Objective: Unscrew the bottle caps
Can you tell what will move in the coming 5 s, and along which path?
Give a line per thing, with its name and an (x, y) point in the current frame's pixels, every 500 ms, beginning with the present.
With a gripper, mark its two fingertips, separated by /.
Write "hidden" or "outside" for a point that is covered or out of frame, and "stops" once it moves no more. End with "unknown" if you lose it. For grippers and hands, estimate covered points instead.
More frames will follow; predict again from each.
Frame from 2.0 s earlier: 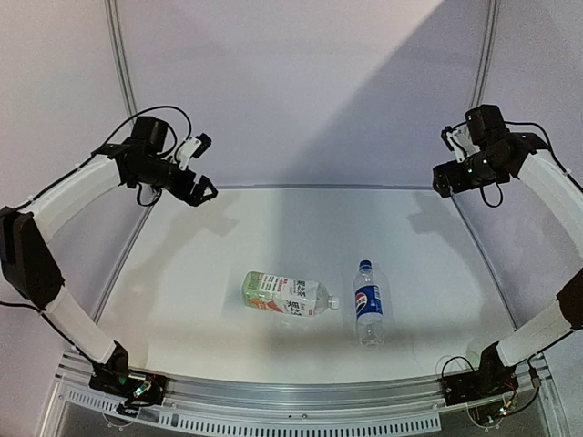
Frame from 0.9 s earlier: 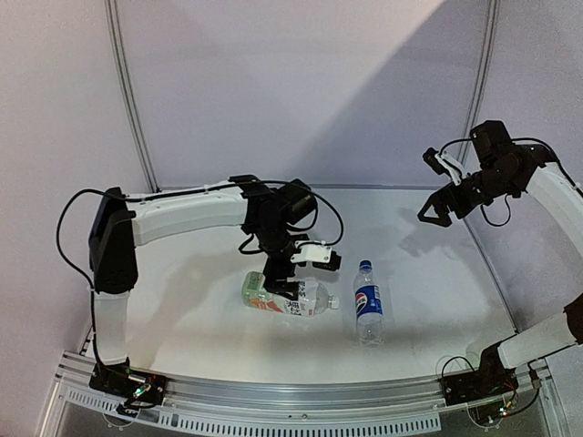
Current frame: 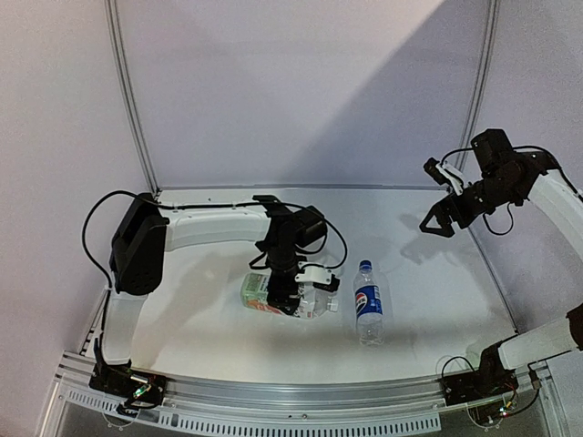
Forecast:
clear fruit tea bottle: (285, 297) (284, 294) (290, 255) (289, 240) (292, 236) (296, 234) (298, 233) (299, 235) (302, 238) (301, 242) (294, 245)
white bottle cap: (333, 305) (334, 302) (342, 241) (338, 218) (341, 213) (347, 212) (349, 211) (350, 213) (353, 217) (353, 225) (346, 226)
robot's left gripper: (296, 287)/(290, 316) (295, 291)/(289, 312) (298, 241)/(298, 264) (296, 229)/(300, 251) (301, 224)/(304, 246) (304, 222)/(307, 245) (306, 221)/(309, 244) (307, 222)/(310, 245) (311, 226)/(313, 248) (310, 233)/(311, 253) (303, 233)/(305, 254)
robot's right gripper: (422, 228)/(442, 212) (421, 231)/(441, 215) (402, 193)/(414, 184) (356, 215)/(363, 209) (349, 217)/(357, 218) (349, 209)/(356, 212) (349, 209)/(352, 211) (350, 212)/(352, 213) (356, 222)/(355, 212) (362, 236)/(356, 203) (366, 211)/(367, 189)

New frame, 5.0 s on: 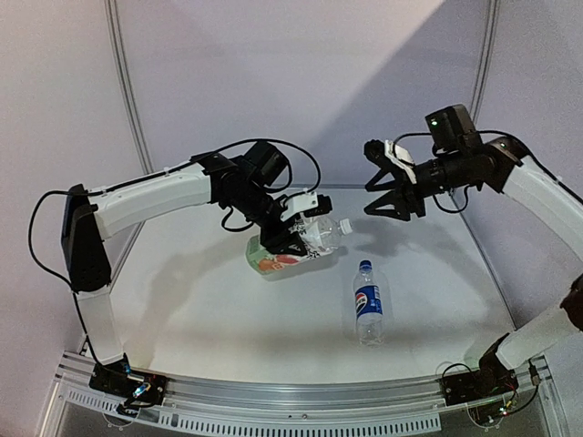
clear fruit tea bottle: (294, 245) (295, 239) (299, 243) (304, 246) (310, 248) (316, 249) (312, 248) (305, 245) stops
white bottle cap: (346, 226) (346, 222) (351, 230) (357, 234) (364, 236) (372, 239) (367, 236) (359, 232) stops
robot's left gripper: (303, 233)/(305, 254) (302, 225)/(305, 247) (308, 233)/(310, 255) (313, 232)/(315, 255) (314, 234)/(315, 257) (326, 234)/(326, 257) (321, 239)/(321, 261) (313, 235)/(313, 256) (310, 232)/(311, 253) stops
robot's right gripper: (366, 211)/(367, 189) (357, 221)/(363, 227) (353, 219)/(359, 228) (355, 227)/(360, 234) (358, 230)/(360, 234) (372, 238)/(371, 225) (374, 254)/(368, 222) (370, 214)/(372, 180) (360, 216)/(366, 222) (359, 222)/(365, 231) (358, 223)/(361, 229)

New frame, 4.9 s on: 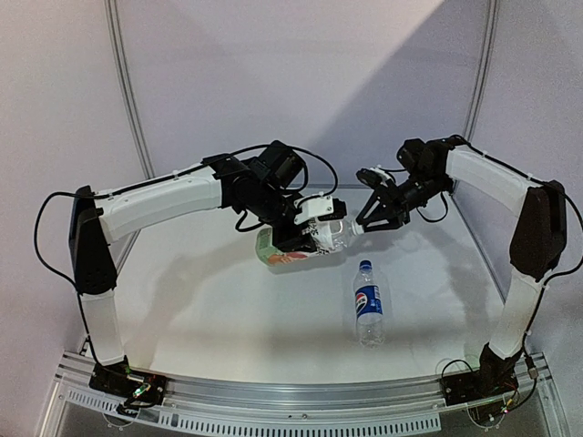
white bottle cap: (358, 229) (357, 231) (364, 229) (366, 234) (369, 233) (364, 228) stops
robot's right gripper: (359, 222)/(362, 230) (358, 228)/(360, 232) (360, 224)/(362, 222) (371, 239)/(368, 226) (373, 237)/(370, 225) (385, 243)/(379, 202) (377, 160)/(387, 153) (370, 215)/(377, 233) (362, 214)/(368, 229) (360, 217)/(366, 229) (360, 221)/(364, 230)

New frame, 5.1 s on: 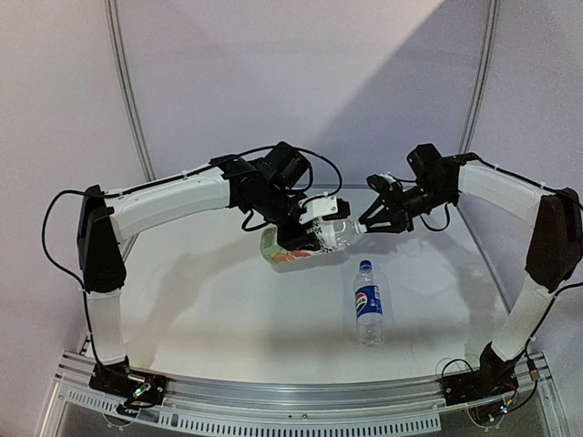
clear fruit tea bottle: (309, 240) (312, 242) (313, 244) (310, 244) (294, 255) (291, 243) (291, 241) (291, 239) (291, 239) (291, 236) (297, 227)
white bottle cap: (361, 227) (364, 230) (375, 233) (384, 234) (392, 234) (412, 260) (411, 276) (409, 290) stops
robot's left gripper: (317, 230)/(318, 250) (319, 229)/(320, 250) (322, 230)/(322, 250) (320, 235)/(318, 256) (303, 248)/(302, 267) (298, 233)/(299, 251) (297, 232)/(299, 250) (298, 229)/(301, 247) (298, 229)/(300, 247) (298, 226)/(300, 244) (304, 216)/(307, 234)
robot's right gripper: (361, 223)/(363, 229) (366, 232)/(366, 225) (369, 231)/(367, 220) (383, 237)/(381, 227) (389, 238)/(388, 226) (408, 262)/(413, 257) (411, 283)/(418, 278) (406, 293)/(415, 287) (395, 266)/(409, 256) (376, 219)/(385, 211) (351, 205)/(357, 205)

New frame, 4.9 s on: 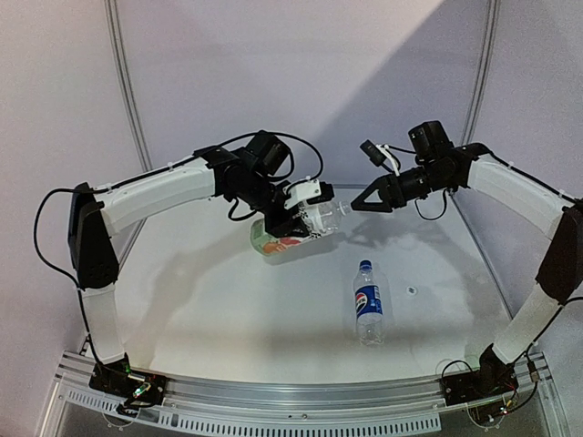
clear fruit tea bottle: (297, 228) (298, 223) (301, 219) (310, 219) (351, 208) (385, 209) (396, 214) (401, 218) (402, 225) (396, 218) (393, 217)
robot's left gripper: (304, 217)/(306, 235) (307, 210)/(309, 229) (307, 209)/(309, 228) (304, 202)/(310, 236) (297, 213)/(302, 248) (300, 216)/(306, 251) (302, 216)/(308, 251) (304, 218)/(309, 252) (307, 220)/(311, 255) stops
robot's right gripper: (353, 206)/(359, 203) (347, 202)/(351, 204) (343, 201)/(345, 203) (346, 203)/(349, 204) (379, 184)/(384, 179) (408, 191)/(414, 185) (412, 187)/(419, 182) (413, 194)/(419, 190) (415, 203)/(422, 199) (407, 193)/(417, 187) (406, 189)/(416, 183)

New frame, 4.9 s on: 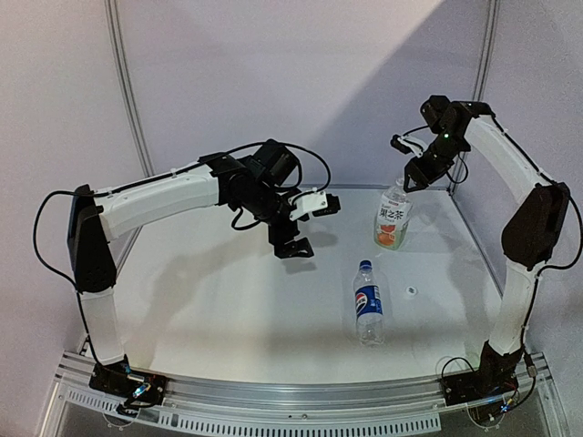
Pepsi bottle with blue cap: (368, 304) (368, 304) (368, 304) (368, 304) (375, 304) (385, 301) (389, 299) (389, 299) (386, 298) (361, 296) (337, 292)
robot's left gripper: (307, 221)/(312, 257) (304, 218)/(311, 253) (311, 217)/(328, 247) (348, 274)/(371, 296) (357, 292)/(385, 304) (361, 293)/(385, 303) (357, 289)/(381, 302) (326, 244)/(347, 262) (303, 245)/(323, 263) (309, 239)/(330, 255) (328, 264)/(354, 280)
robot's right gripper: (406, 190)/(416, 184) (399, 192)/(414, 182) (405, 234)/(423, 222) (415, 242)/(437, 228) (425, 254)/(448, 237) (429, 256)/(451, 239) (423, 265)/(441, 249) (425, 290)/(432, 274) (405, 311)/(405, 291) (387, 298)/(389, 276) (418, 275)/(427, 252)

